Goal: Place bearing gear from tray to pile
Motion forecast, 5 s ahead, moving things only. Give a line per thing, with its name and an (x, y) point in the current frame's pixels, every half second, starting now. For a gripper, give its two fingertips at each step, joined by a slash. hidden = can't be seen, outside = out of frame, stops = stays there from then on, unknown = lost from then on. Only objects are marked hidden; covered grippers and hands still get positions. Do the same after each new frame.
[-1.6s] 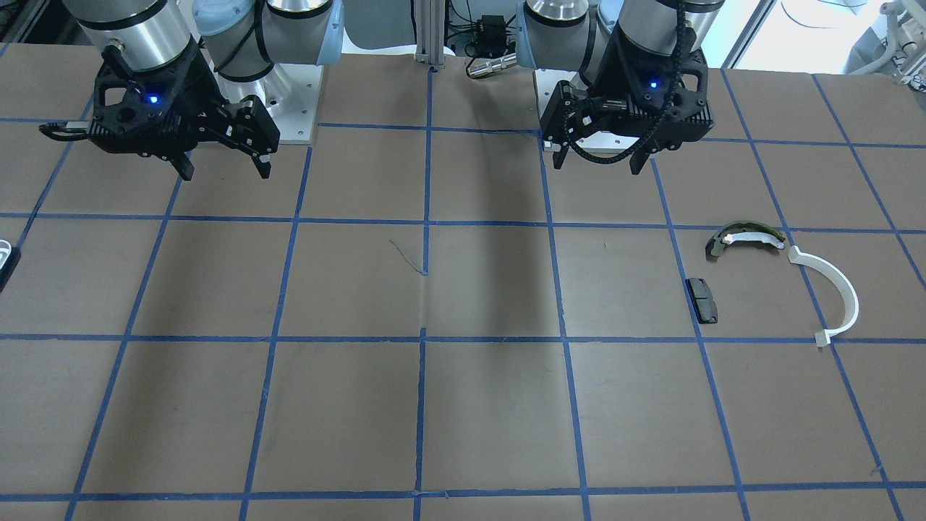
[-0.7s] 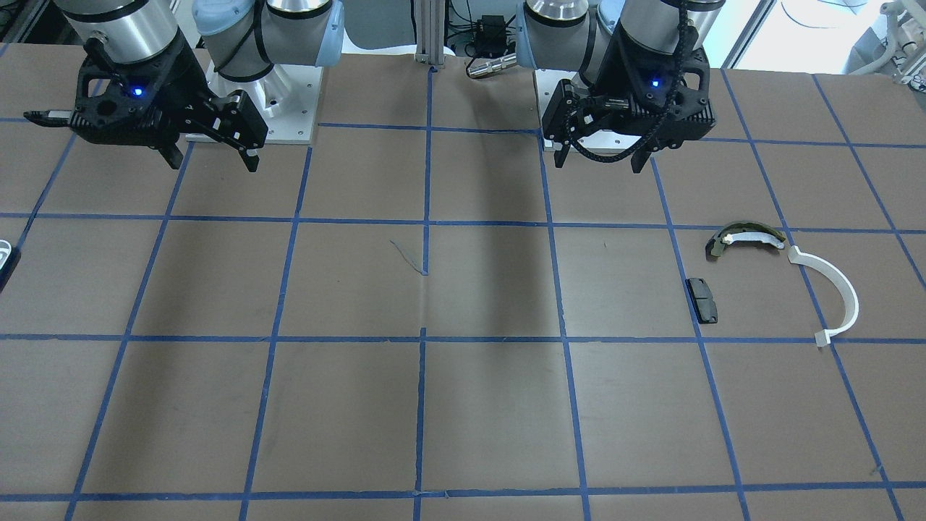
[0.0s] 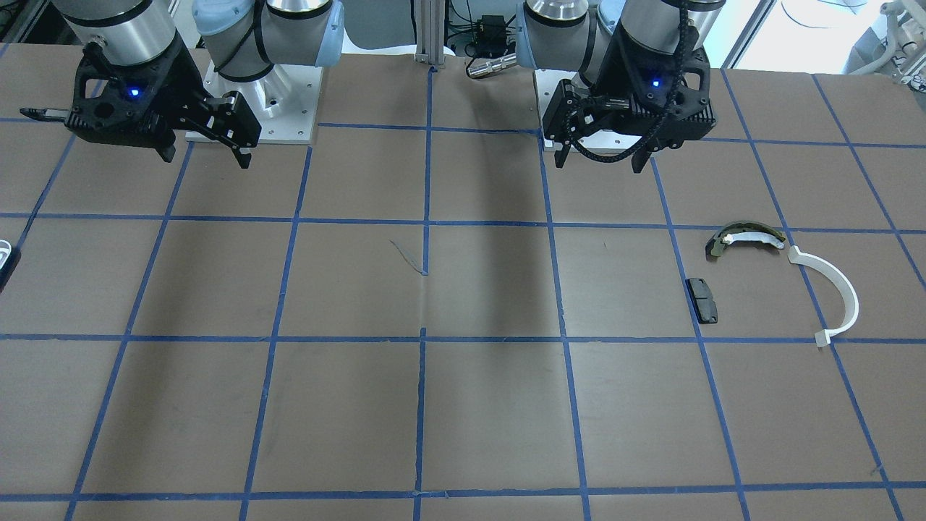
robot's right gripper: (245, 163)/(175, 157) (241, 165)/(172, 159) (215, 190)/(148, 180) (104, 228)/(40, 217) outside outside outside outside outside outside outside

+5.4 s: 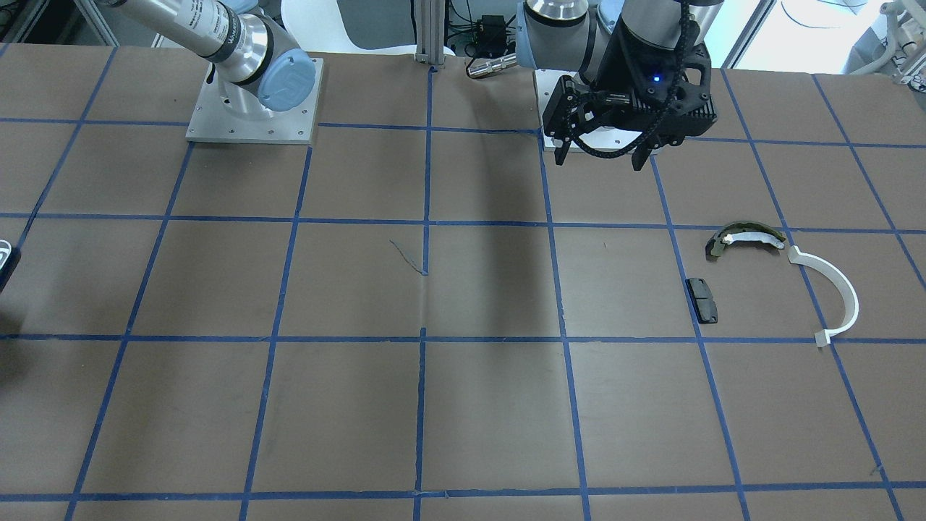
robot's left gripper: (631, 165)/(561, 159) (632, 165)/(562, 159) (631, 165)/(561, 159) (632, 165)/(562, 159) (632, 164)/(562, 159) (632, 164)/(562, 159) (632, 164)/(562, 158) (628, 169)/(558, 164) (582, 210)/(522, 212) (519, 257)/(468, 262) (486, 275)/(438, 278)
robot's right gripper: outside outside (49, 320)/(33, 322) (257, 335)/(242, 335) (404, 297)/(391, 296) (456, 291)/(444, 290) (466, 296)/(431, 291) (356, 324)/(303, 314) (143, 317)/(84, 308) outside outside

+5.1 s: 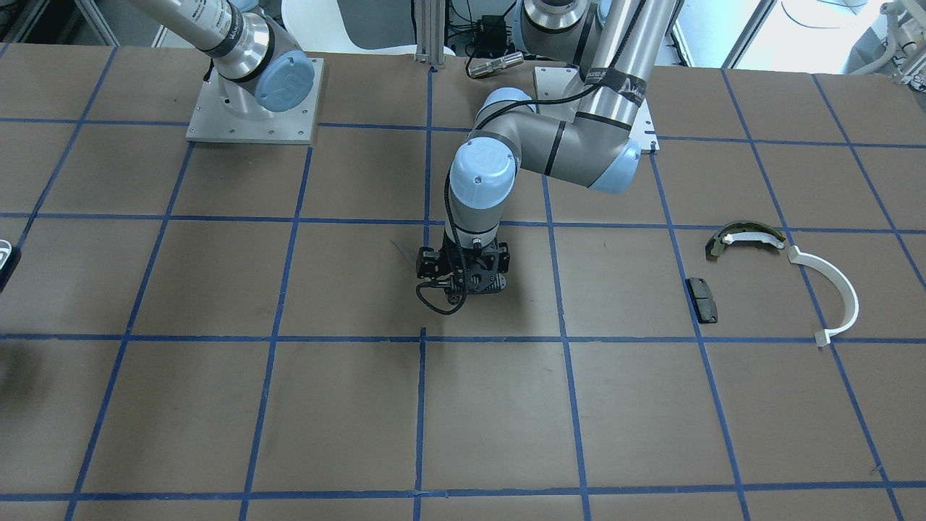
small black bearing gear: (453, 300) hidden hidden hidden hidden hidden hidden hidden hidden (734, 298) (734, 298)
robot's left gripper: (482, 280)/(434, 282) (476, 292)/(428, 294) (473, 295)/(427, 297) (460, 299)/(441, 300) (462, 301)/(449, 301) (529, 307)/(516, 308) (618, 298)/(605, 299) (697, 297)/(684, 296) (743, 293)/(730, 292) (757, 293)/(722, 292) (746, 299)/(697, 296)
robot's right gripper: outside outside outside outside outside outside outside (6, 325)/outside (224, 342)/(210, 338) (393, 313)/(381, 309) (443, 296)/(431, 292)

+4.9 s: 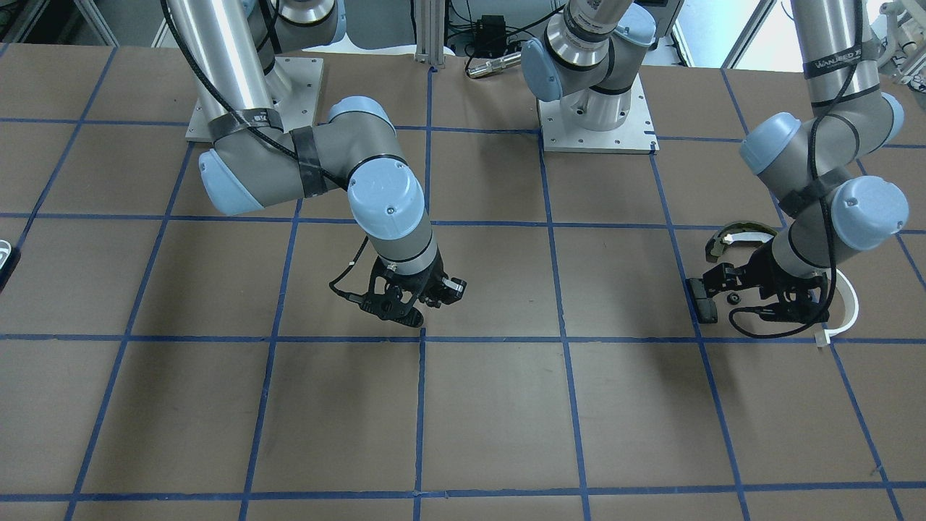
robot's left gripper: (757, 295)/(708, 293) (709, 303)/(660, 302) (651, 301)/(600, 302) (570, 292)/(520, 295) (484, 280)/(435, 284) (470, 278)/(423, 281) (468, 286)/(423, 290) (456, 290)/(441, 291) (489, 301)/(473, 303) (592, 312)/(575, 312) (699, 314)/(683, 312)
robot's right gripper: (437, 301)/(425, 297) (452, 285)/(440, 281) (456, 293)/(416, 281) (357, 302)/(302, 291) (222, 249)/(159, 239) (189, 216)/(120, 202) (221, 213)/(153, 204) (248, 205)/(178, 201) stops

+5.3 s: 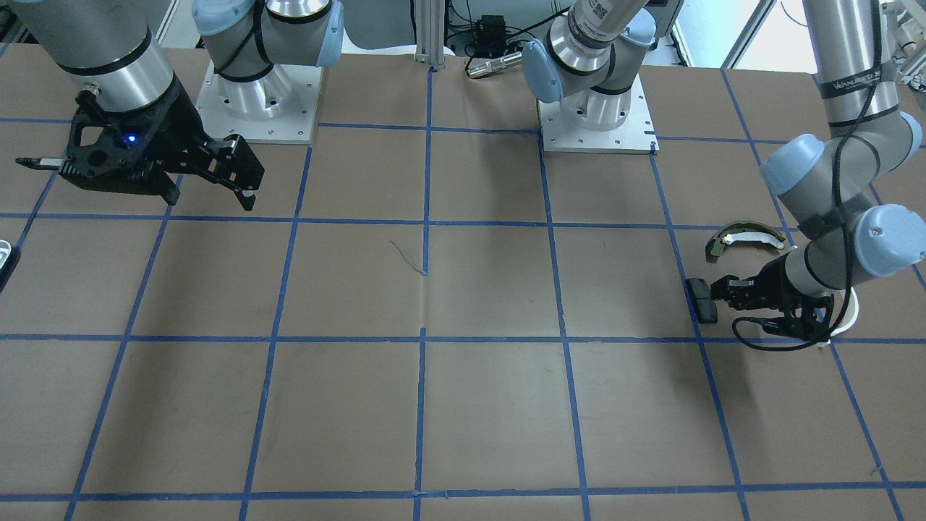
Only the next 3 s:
robot's left gripper: (736, 308)/(721, 305) (760, 300)/(744, 297) (771, 300)/(736, 294) (777, 280)/(728, 272) (718, 225)/(658, 227) (695, 171)/(625, 169) (660, 169)/(589, 164)

